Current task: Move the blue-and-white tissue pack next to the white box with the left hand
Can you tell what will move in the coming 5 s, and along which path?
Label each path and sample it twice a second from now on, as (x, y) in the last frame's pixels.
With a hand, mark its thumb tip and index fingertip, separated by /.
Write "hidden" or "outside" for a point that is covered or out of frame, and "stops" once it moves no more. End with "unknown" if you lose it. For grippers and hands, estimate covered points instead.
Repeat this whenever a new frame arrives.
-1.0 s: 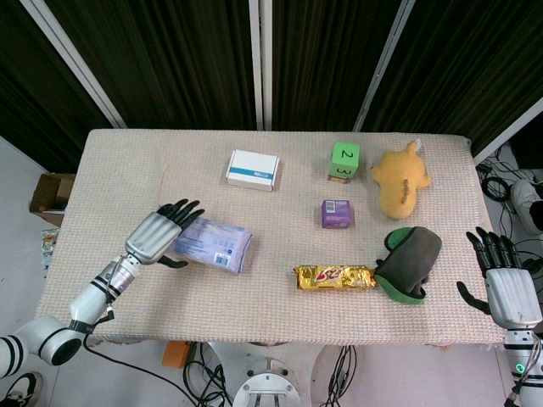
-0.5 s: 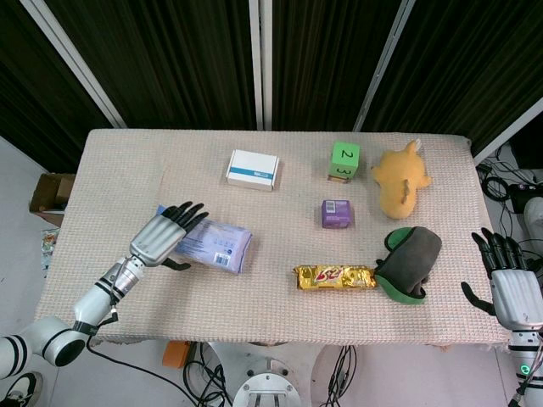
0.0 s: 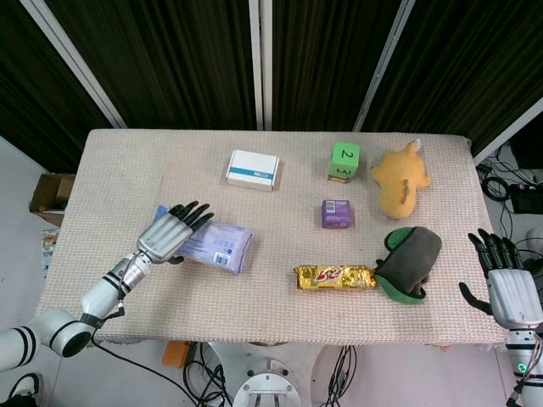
blue-and-white tissue pack: (204, 241) (203, 238) (193, 267) (195, 255) (202, 239) (205, 224) (204, 227) (205, 228) (203, 239) (188, 271) (199, 252)
left robot hand: (183, 259)/(214, 214) (182, 255)/(204, 220) (179, 279)/(197, 242) (181, 264)/(201, 224) (188, 246)/(210, 195) (189, 242)/(215, 191) (189, 244)/(219, 199) (193, 245)/(218, 201) (192, 254)/(210, 213) (176, 282)/(200, 242) (186, 265)/(210, 220)

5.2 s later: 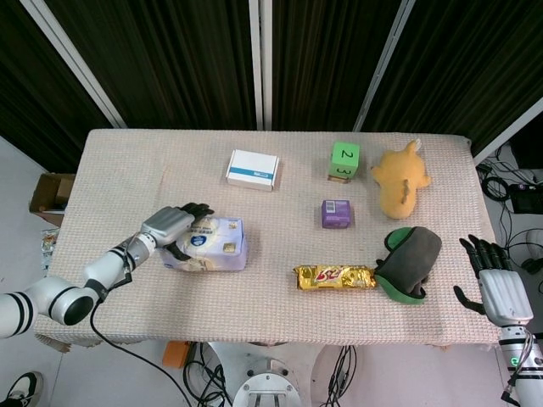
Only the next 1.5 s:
blue-and-white tissue pack: (204, 244) (213, 226) (211, 206) (211, 206)
left robot hand: (190, 258)/(214, 211) (206, 229)/(221, 181) (199, 208)/(210, 153) (117, 250)/(116, 194)
right robot hand: (455, 287)/(460, 239) (456, 287)/(462, 239) (457, 285)/(463, 237) (466, 283)/(473, 235)

